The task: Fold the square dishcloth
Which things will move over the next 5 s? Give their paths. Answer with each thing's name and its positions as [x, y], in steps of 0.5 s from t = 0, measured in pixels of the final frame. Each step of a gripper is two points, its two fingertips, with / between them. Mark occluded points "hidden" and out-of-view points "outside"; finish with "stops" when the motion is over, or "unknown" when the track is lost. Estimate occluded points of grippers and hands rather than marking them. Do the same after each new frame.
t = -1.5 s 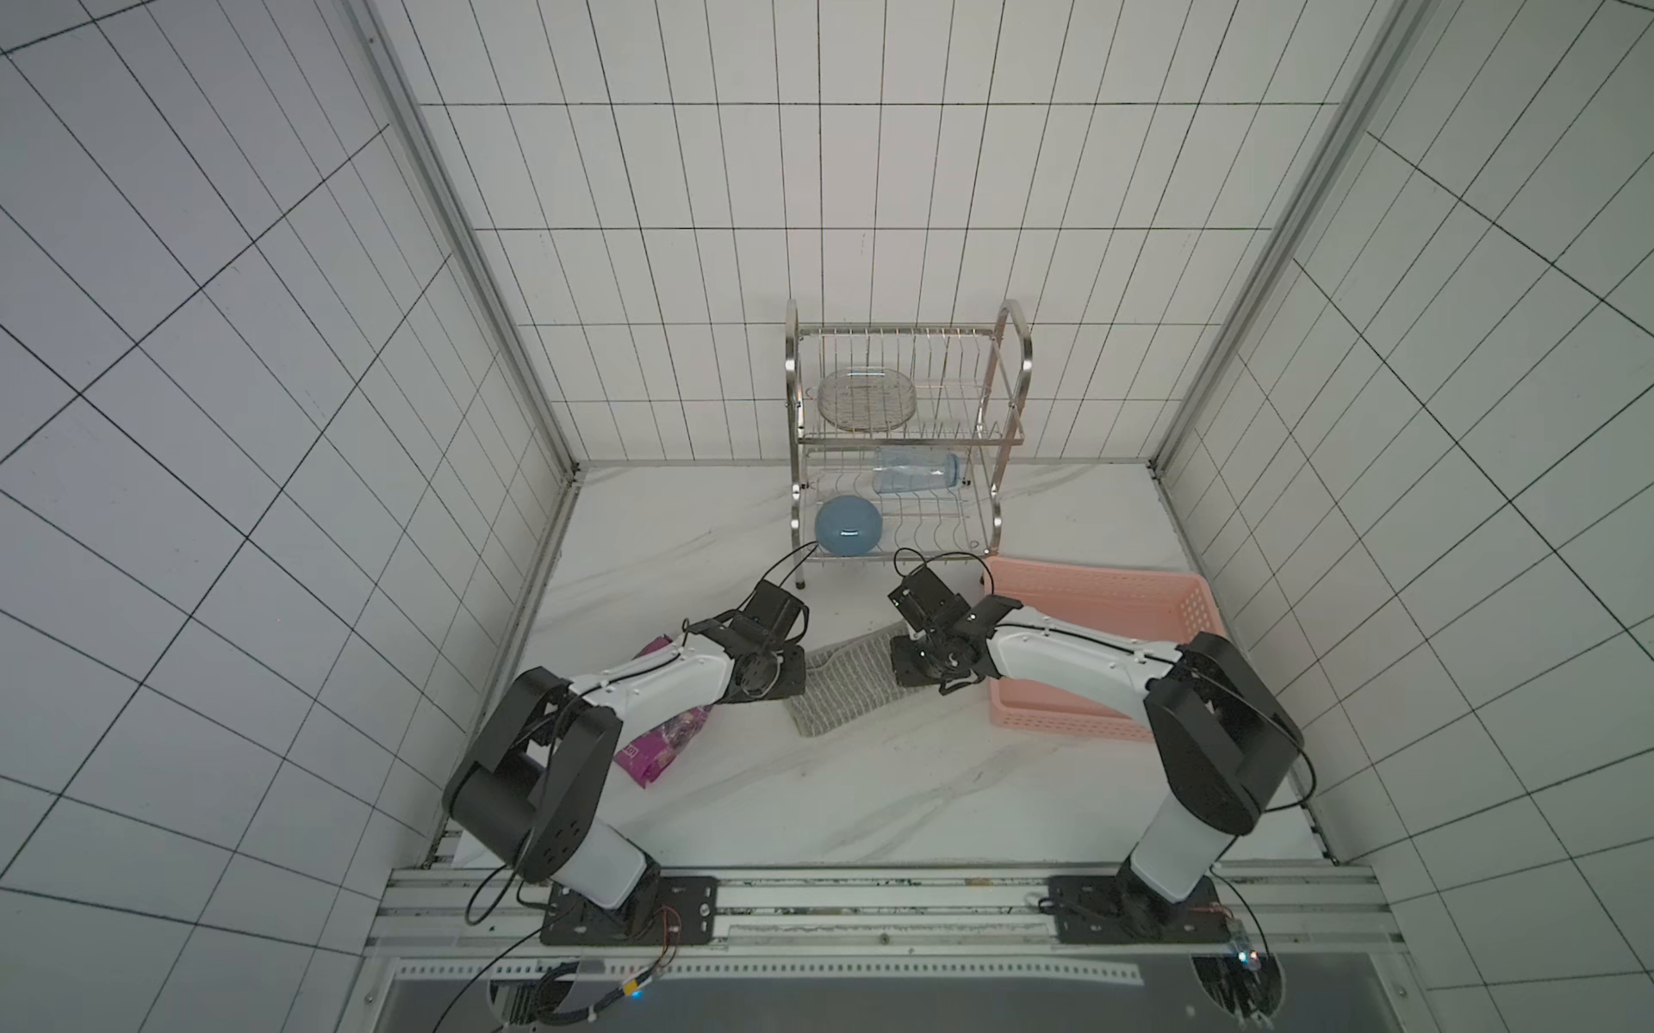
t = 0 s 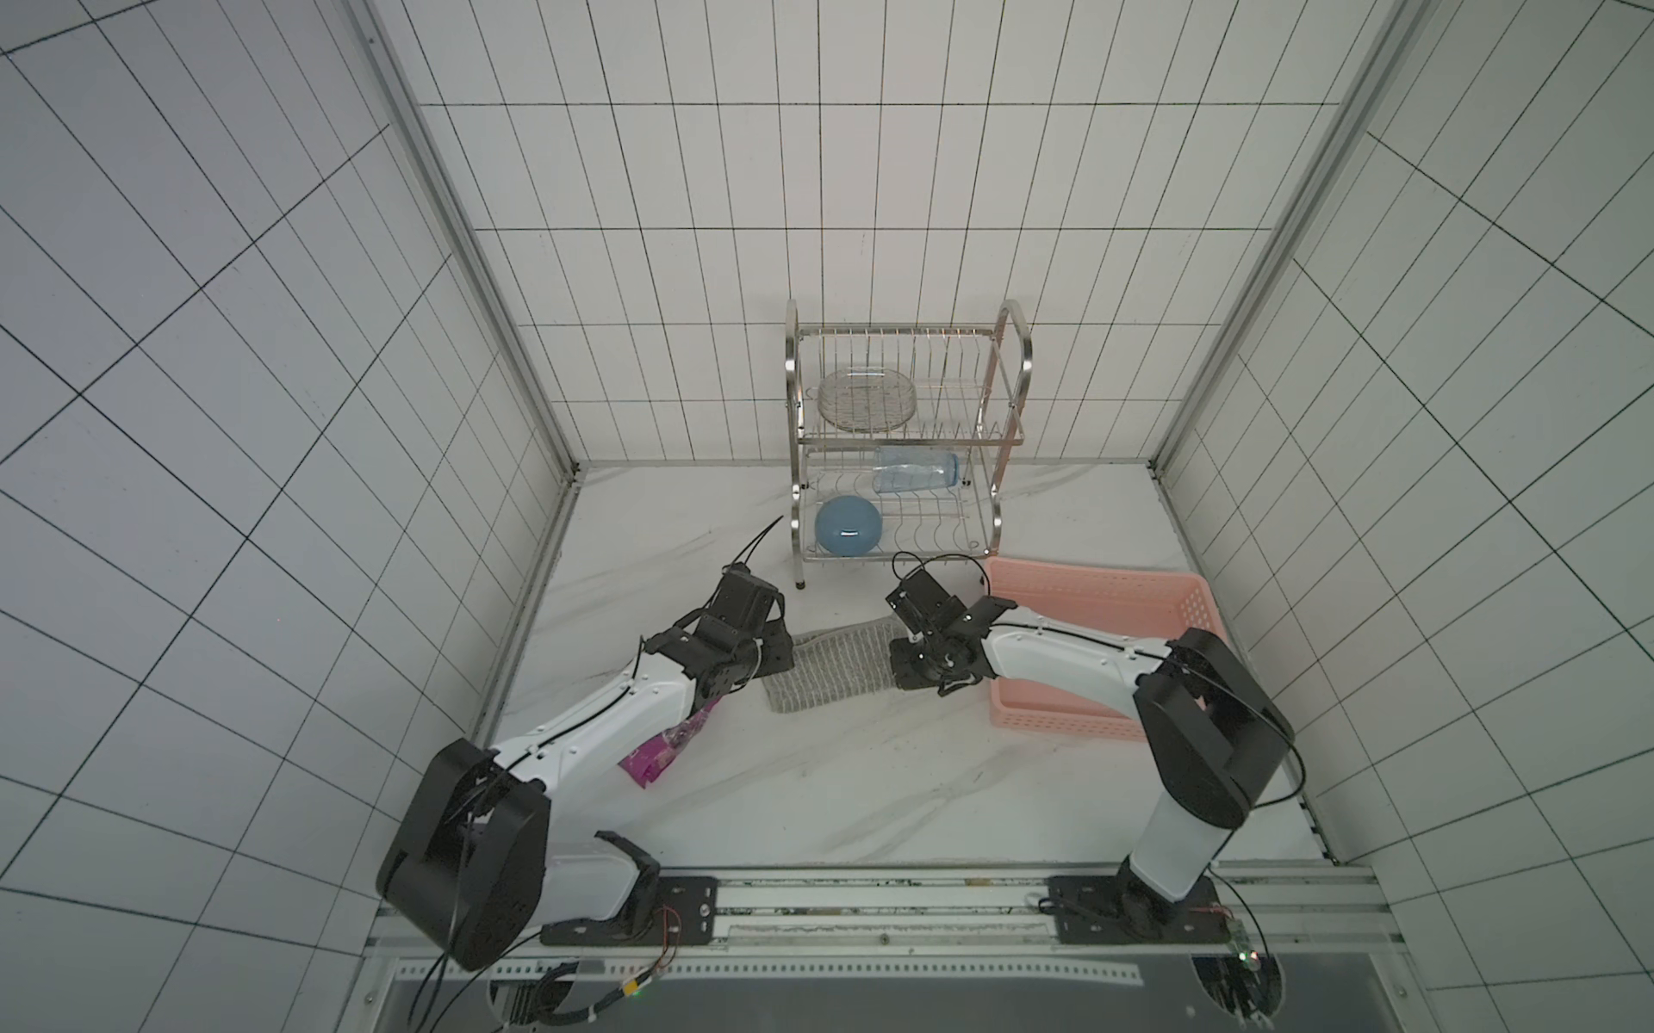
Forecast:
left gripper: [788, 643]/[781, 671] [796, 656]/[789, 681] [803, 669]/[797, 690] [805, 681]/[800, 699] [786, 690]/[781, 710] [786, 686]/[779, 709] [786, 684]/[778, 708] [786, 684]/[778, 708] [786, 684]/[778, 708] [768, 661]/[760, 690] [765, 671]/[757, 697]
right gripper: [894, 653]/[902, 684] [887, 653]/[895, 684] [879, 653]/[887, 684] [875, 653]/[883, 684] [884, 653]/[892, 684] [858, 653]/[866, 684] [840, 656]/[847, 687] [834, 662]/[839, 693] stops

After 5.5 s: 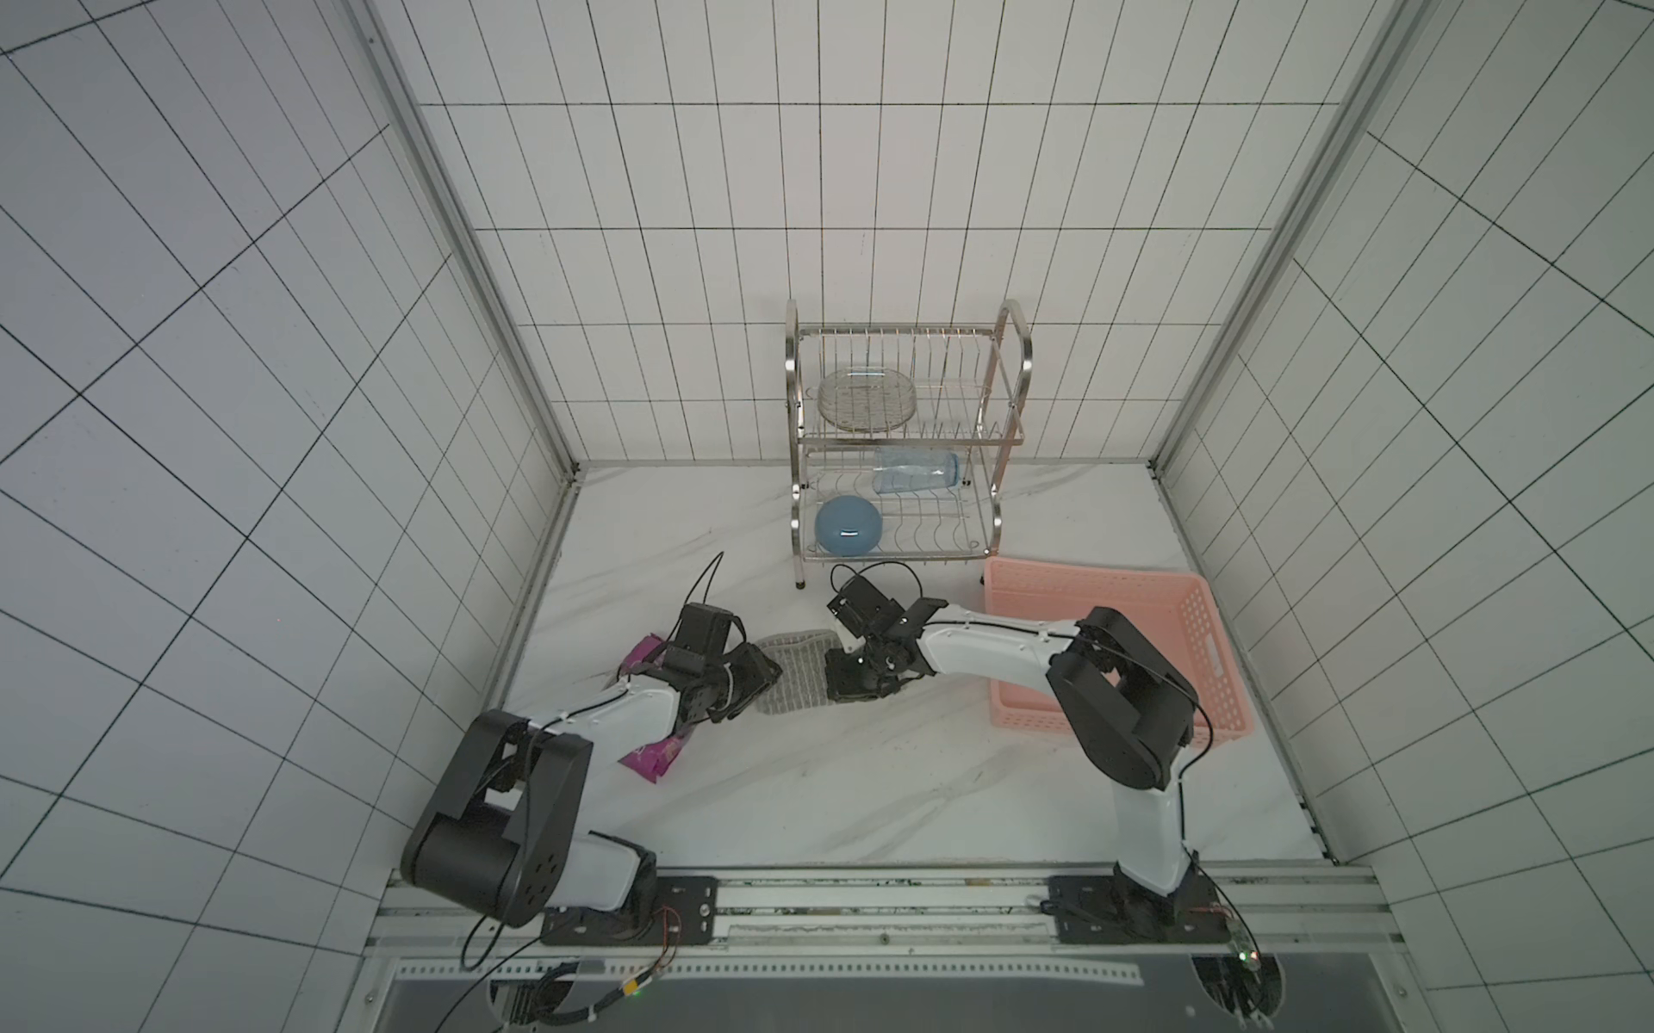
left gripper: [778, 666]/[765, 690] [769, 669]/[758, 694] [768, 669]/[757, 693] [775, 667]/[763, 689] [792, 653]/[779, 674] [797, 640]/[785, 660] [788, 641]/[780, 660] [778, 656]/[771, 674] [780, 653]/[774, 675] [783, 651]/[777, 676] [801, 653]/[796, 679]
right gripper: [830, 666]/[835, 697] [830, 666]/[835, 697] [830, 666]/[835, 697] [830, 666]/[835, 697] [830, 666]/[835, 697] [830, 666]/[835, 697] [830, 666]/[835, 697] [835, 666]/[840, 697] [864, 665]/[868, 695] [893, 664]/[896, 693] [894, 653]/[897, 682]

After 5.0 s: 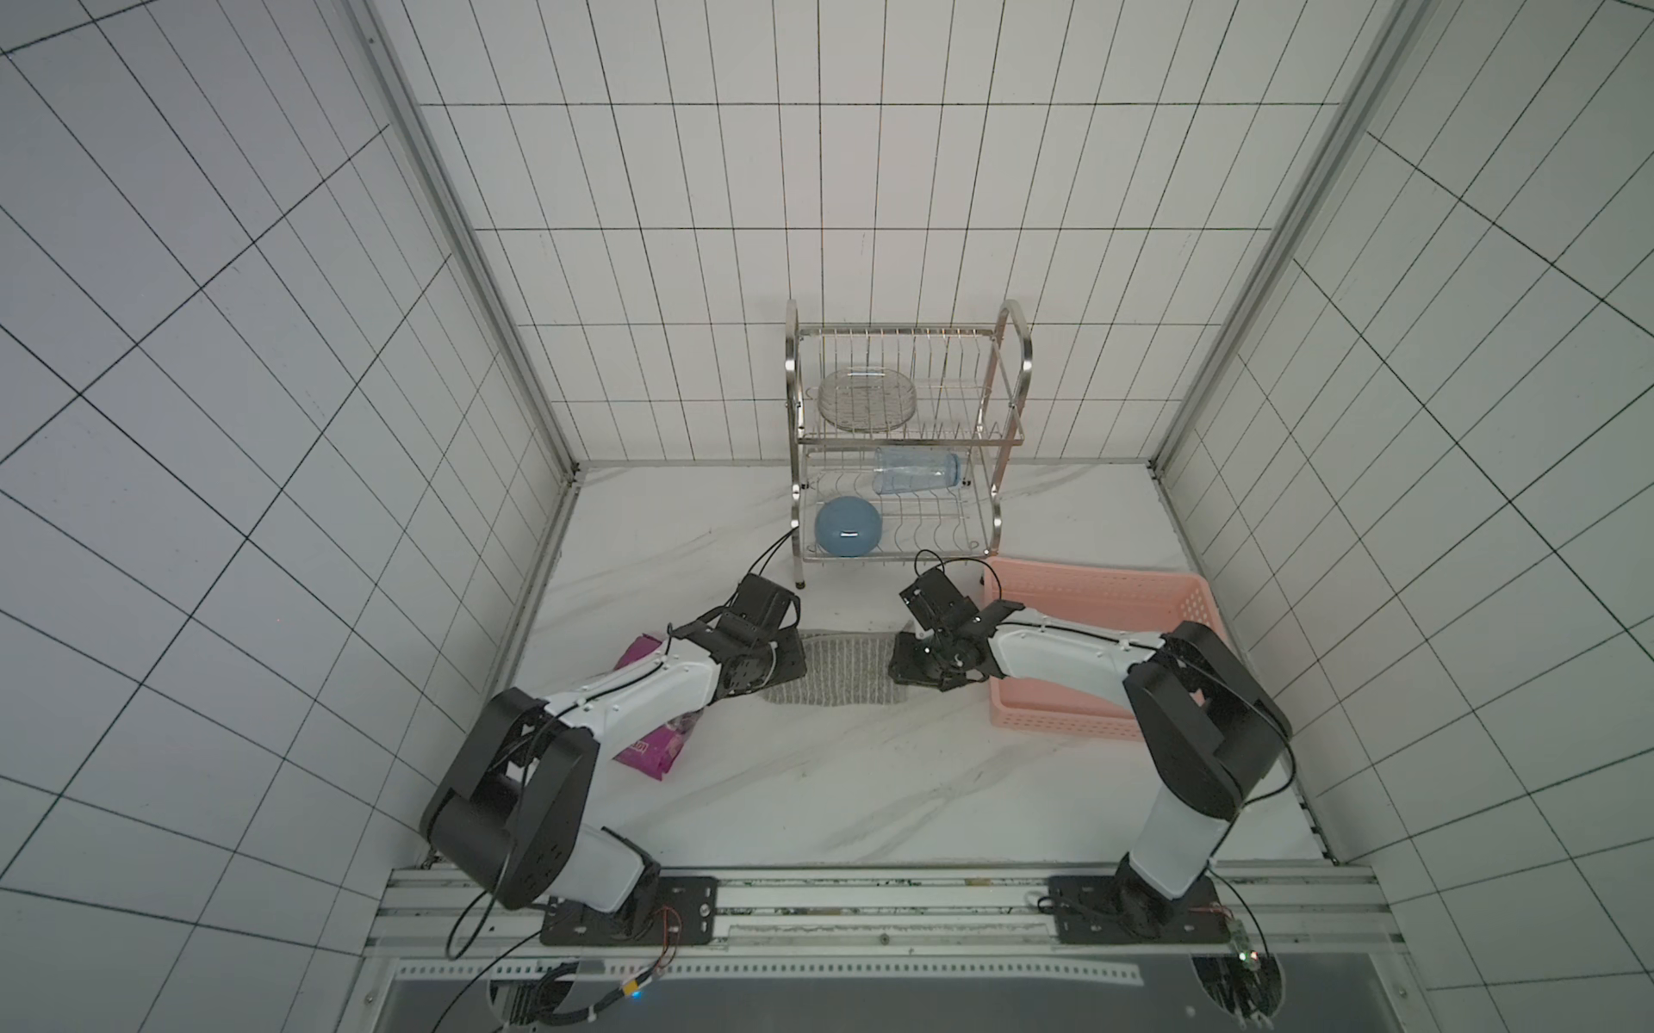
grey striped dishcloth: [840, 666] [845, 659] [861, 659] [873, 664] [883, 668] [890, 667] [892, 665] [888, 665] [882, 666] [876, 668] [865, 670]
left gripper: [801, 653]/[796, 679] [806, 653]/[801, 677] [822, 659]/[817, 682] [827, 653]/[820, 676] [839, 655]/[830, 677] [853, 651]/[841, 671] [855, 650]/[844, 671] [850, 654]/[839, 676] [846, 656]/[834, 678] [842, 658]/[829, 681] [831, 665]/[819, 686]
right gripper: [894, 653]/[897, 682] [886, 648]/[892, 677] [907, 646]/[912, 671] [911, 653]/[923, 668] [917, 659]/[932, 669] [929, 653]/[942, 665] [936, 642]/[944, 656] [930, 637]/[938, 652] [920, 637]/[930, 649] [911, 636]/[921, 647] [883, 639]/[893, 649]

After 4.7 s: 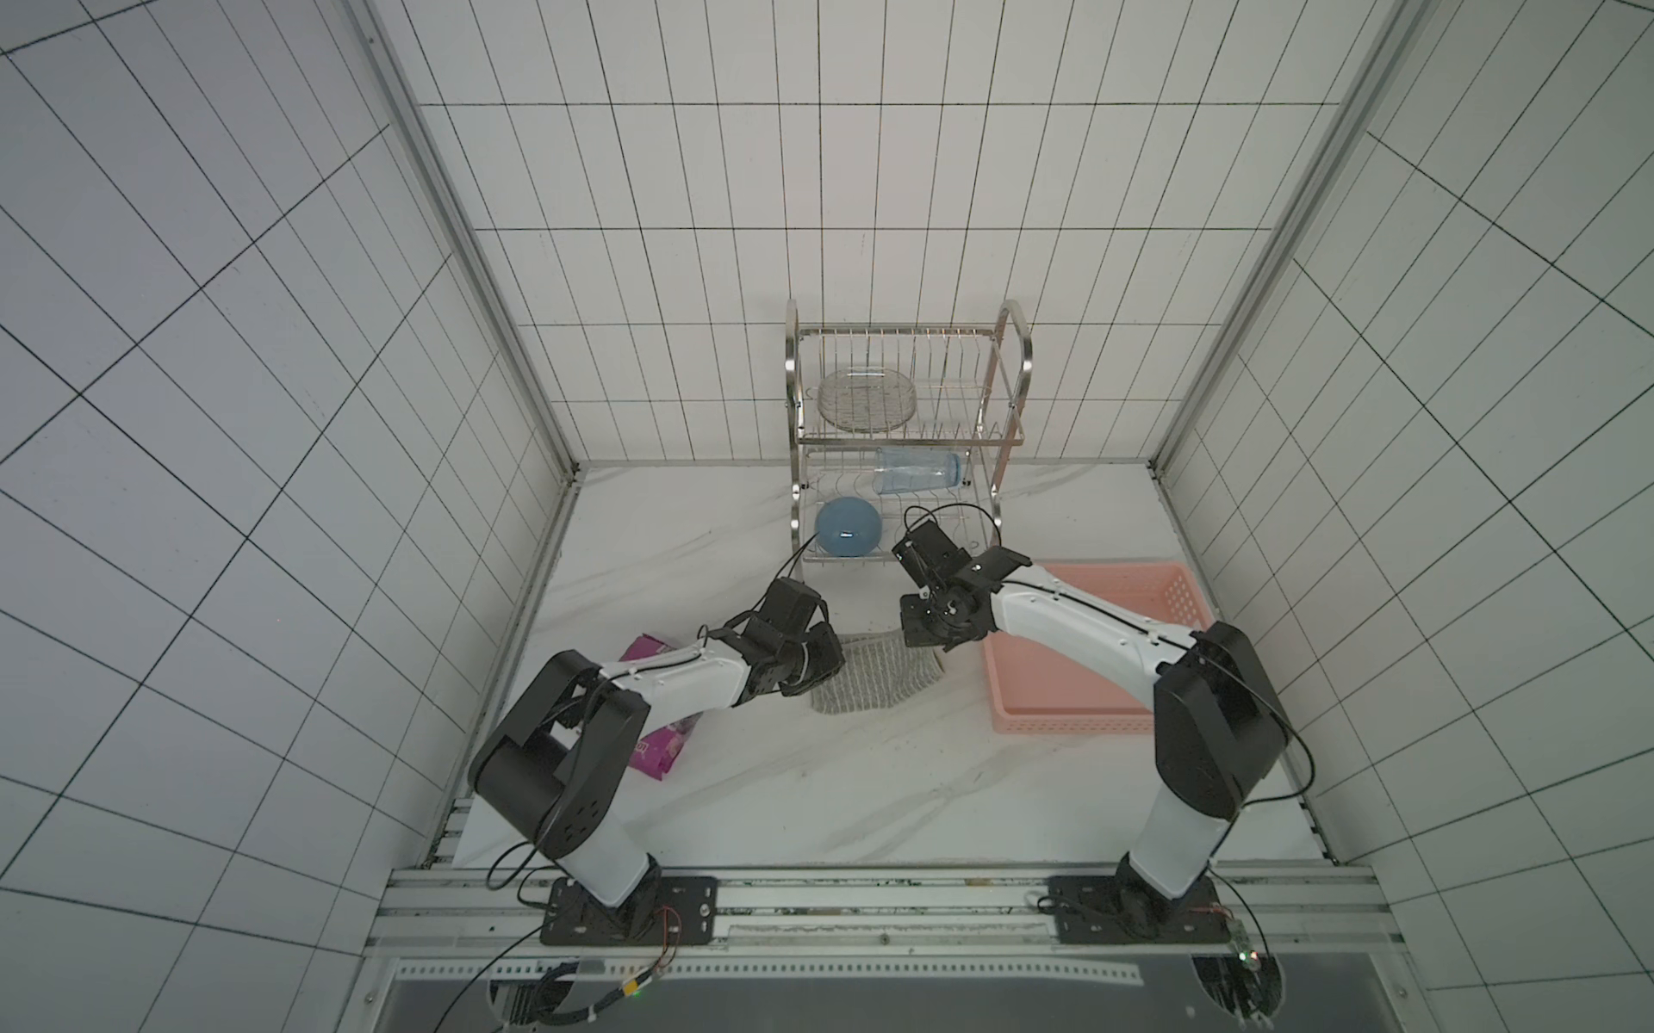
grey striped dishcloth: [873, 669] [859, 671] [857, 667] [860, 664] [857, 664] [838, 666] stops
left gripper: [840, 659]/[827, 682] [825, 670]/[814, 689] [821, 671]/[810, 689] [815, 669]/[803, 688] [802, 669]/[790, 690] [784, 675]/[773, 696] [781, 677]/[770, 697] [781, 677]/[770, 697] [783, 674]/[773, 695] [807, 675]/[795, 694] [803, 673]/[791, 692]
right gripper: [907, 635]/[917, 646] [867, 641]/[877, 651] [841, 640]/[851, 650] [859, 641]/[869, 652] [897, 644]/[907, 657] [895, 624]/[905, 639] [886, 630]/[894, 646] [877, 634]/[885, 650] [881, 638]/[892, 653] [872, 635]/[883, 646] [859, 636]/[869, 647]

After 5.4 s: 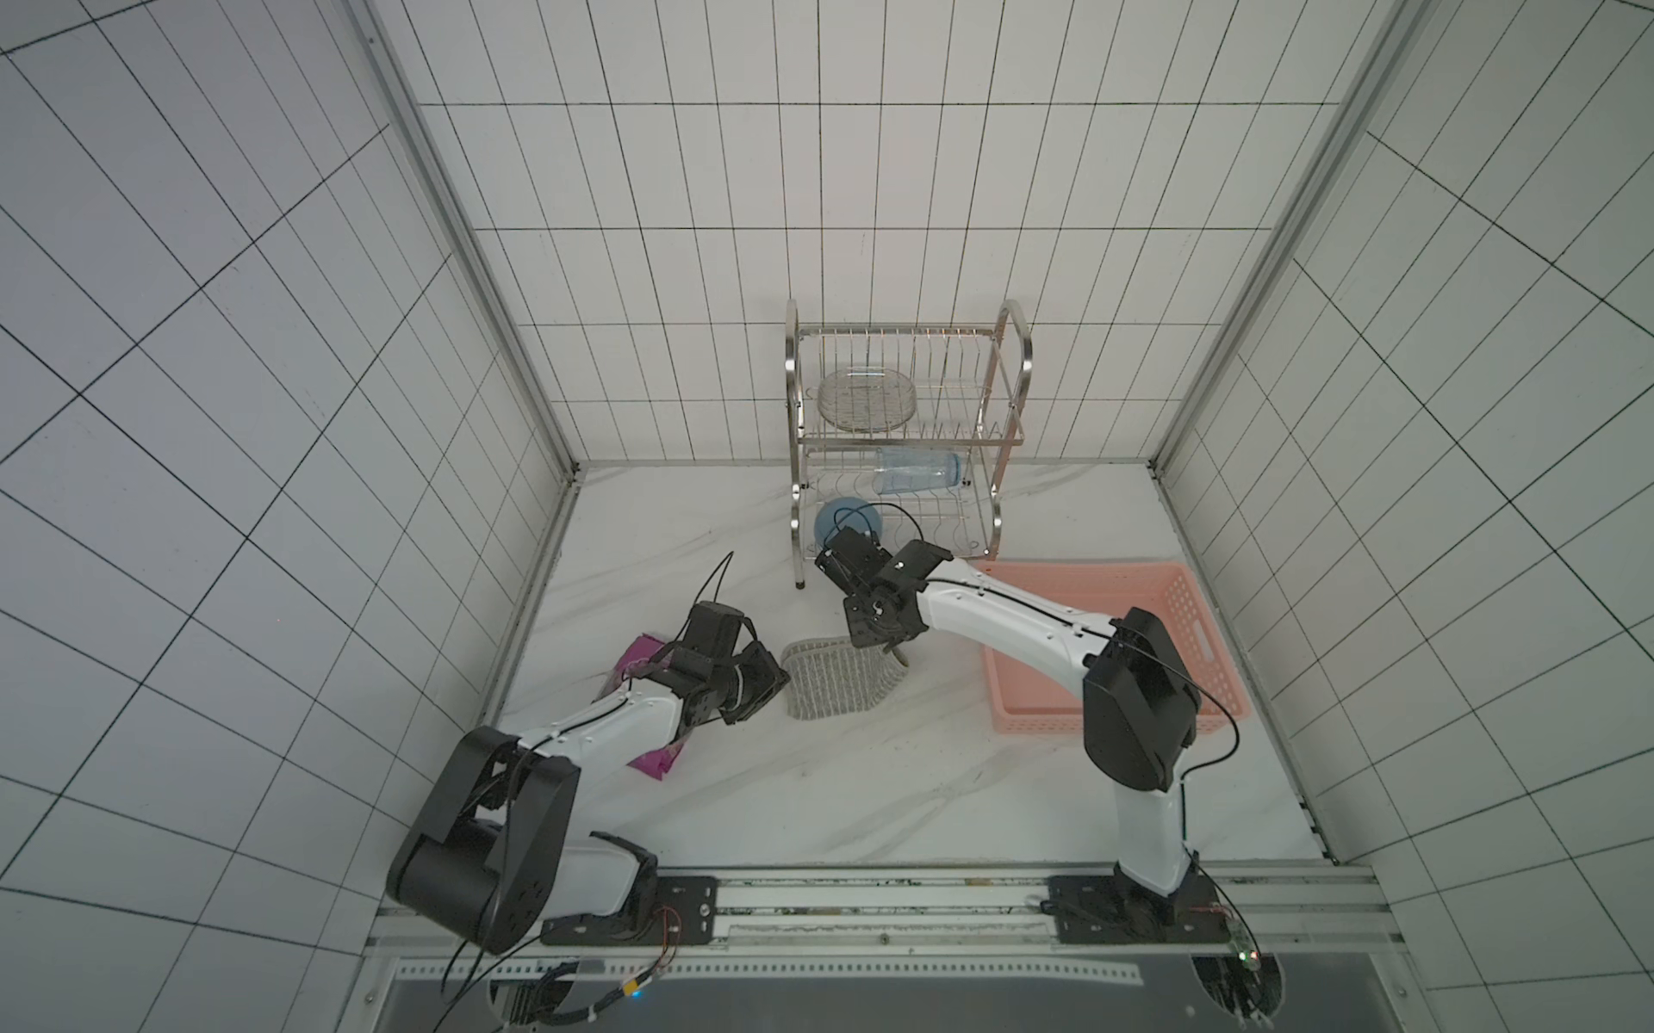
right gripper: [853, 638]/[863, 648] [842, 638]/[852, 648] [815, 638]/[825, 648] [805, 640]/[815, 650] [834, 643]/[844, 656] [826, 655]/[837, 670] [807, 662]/[820, 676] [799, 669]/[811, 682] [799, 674]/[811, 687] [788, 674]/[801, 687] [798, 650]/[814, 667]

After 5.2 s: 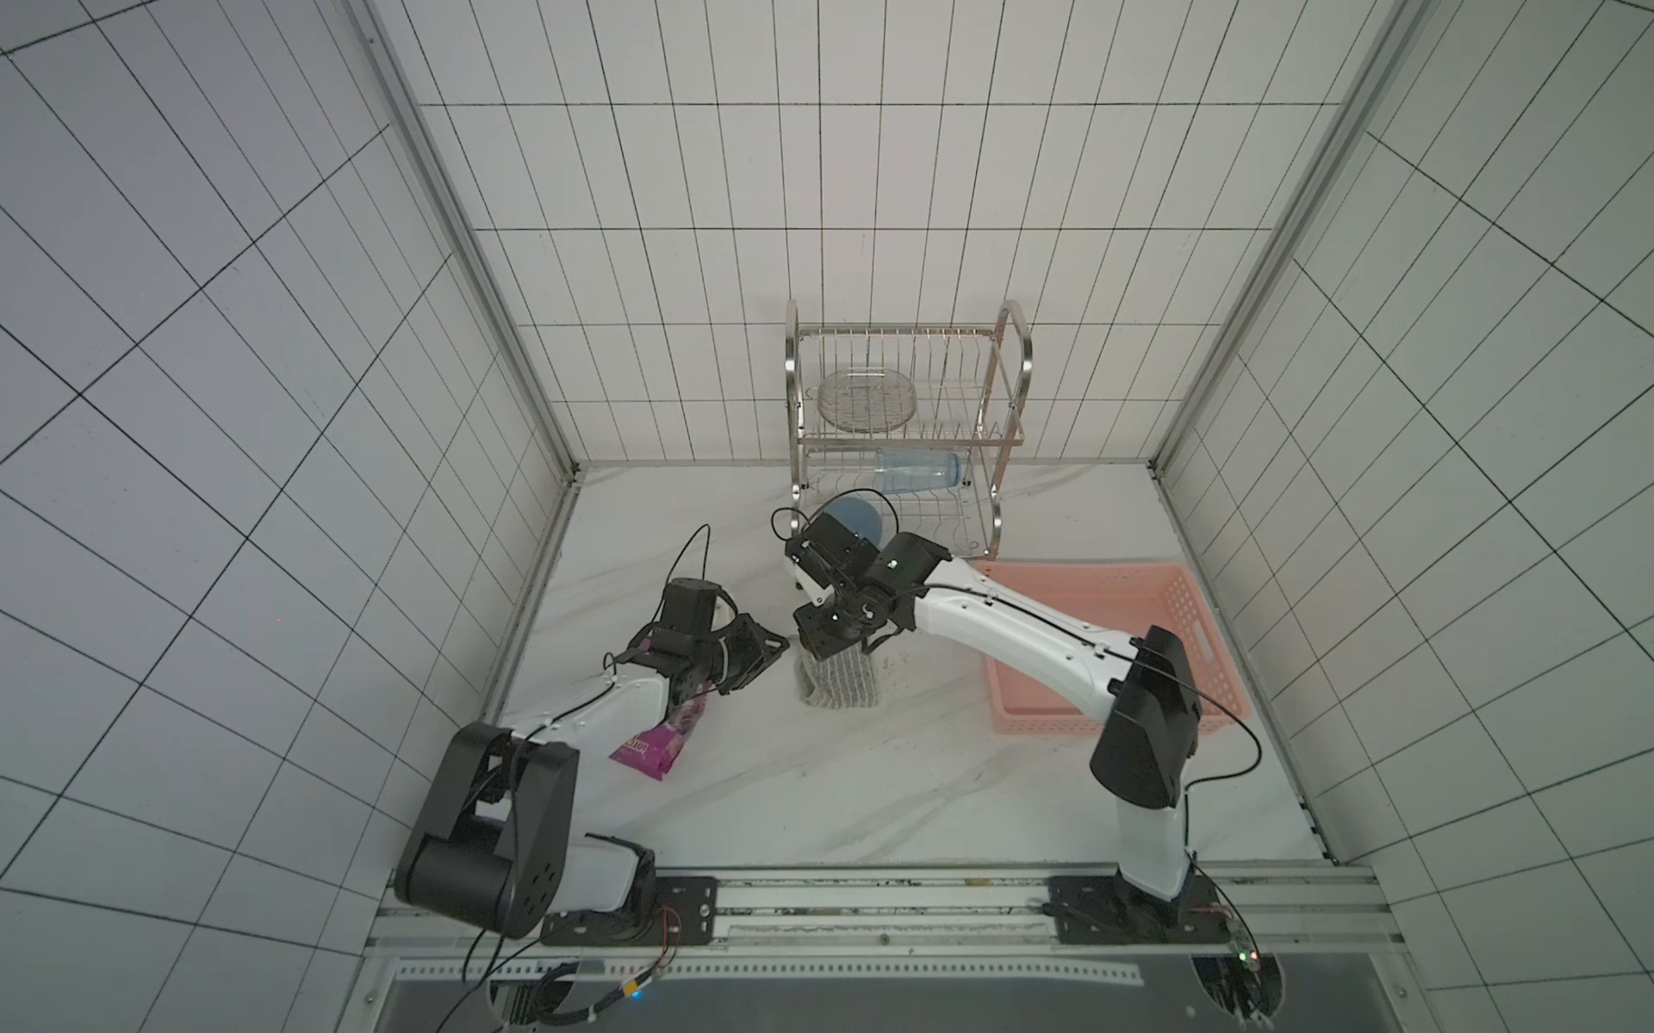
left gripper: [788, 640]/[778, 653] [811, 657]/[800, 670] [835, 674]/[824, 687] [824, 676]/[815, 689] [780, 642]/[783, 663] [714, 585]/[736, 618] [649, 575]/[681, 620] [640, 582]/[671, 629] [652, 577]/[678, 623] [666, 569]/[686, 614] [677, 563]/[693, 607]
right gripper: [801, 640]/[819, 659] [825, 632]/[839, 650] [850, 622]/[861, 640] [852, 628]/[862, 644] [892, 603]/[899, 630] [959, 559]/[960, 604] [1069, 577]/[1063, 622] [1108, 606]/[1098, 646] [1103, 604]/[1093, 643] [1093, 594]/[1083, 633] [1085, 586]/[1075, 625]

